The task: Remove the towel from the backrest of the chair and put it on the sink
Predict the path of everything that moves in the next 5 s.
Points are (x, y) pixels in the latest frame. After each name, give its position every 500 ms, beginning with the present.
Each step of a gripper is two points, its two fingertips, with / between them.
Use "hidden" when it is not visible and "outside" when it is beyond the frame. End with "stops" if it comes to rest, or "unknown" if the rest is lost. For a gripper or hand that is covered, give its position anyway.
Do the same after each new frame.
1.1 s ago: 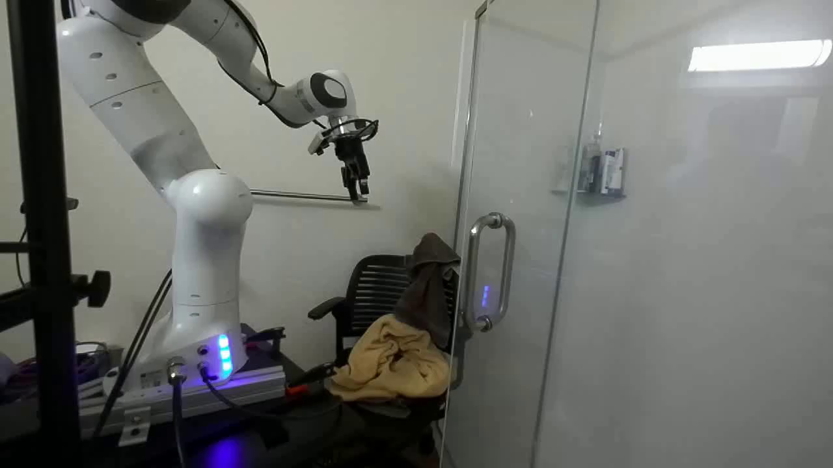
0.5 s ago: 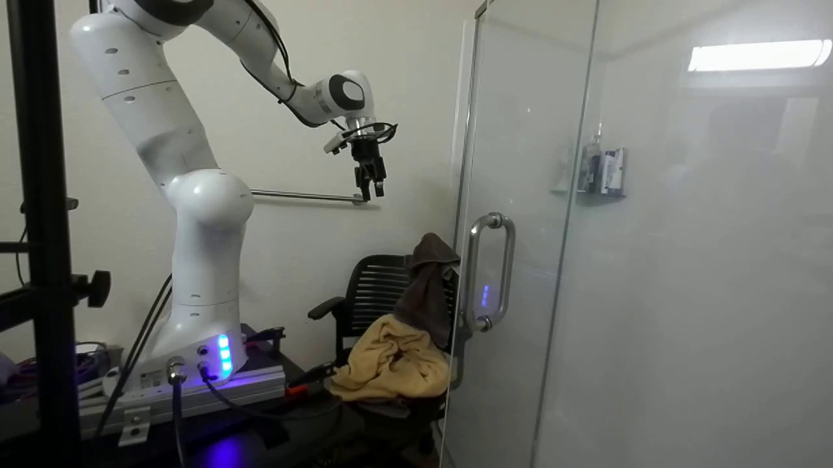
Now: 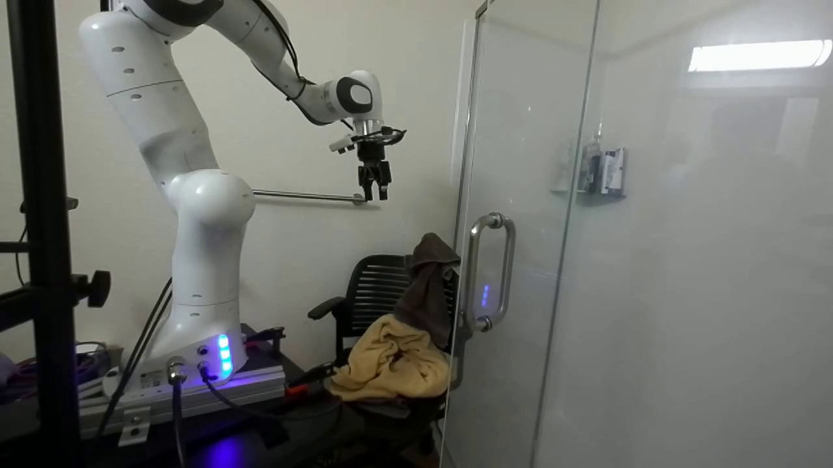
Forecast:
gripper: (384, 199)/(370, 200) (415, 203)/(395, 201) (420, 210)/(398, 212) (422, 214)/(402, 216) (438, 235)/(417, 238) (425, 215)/(404, 217) (426, 221)/(405, 223) (438, 242)/(415, 241) (434, 242)/(412, 239) (431, 245)/(409, 241) (429, 254)/(407, 249)

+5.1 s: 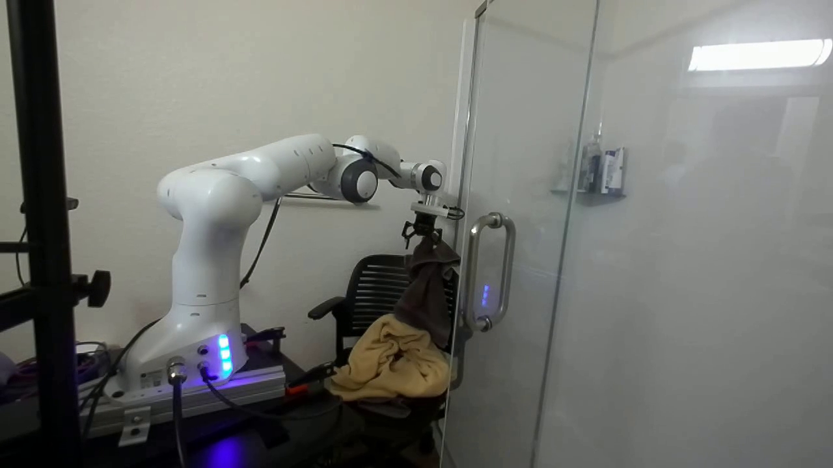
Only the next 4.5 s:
dark brown towel: (427, 290) (427, 290) (427, 291) (425, 286) (420, 272) (395, 243) (371, 230) (363, 249) (364, 284) (366, 320)
gripper: (429, 253)/(408, 249) (432, 252)/(415, 251) (429, 253)/(424, 253) (430, 245)/(428, 245) (416, 221)/(414, 221) (396, 191)/(394, 191) (372, 168)/(370, 169) (370, 163)/(369, 164) (376, 152)/(375, 152) (391, 170)/(388, 171)

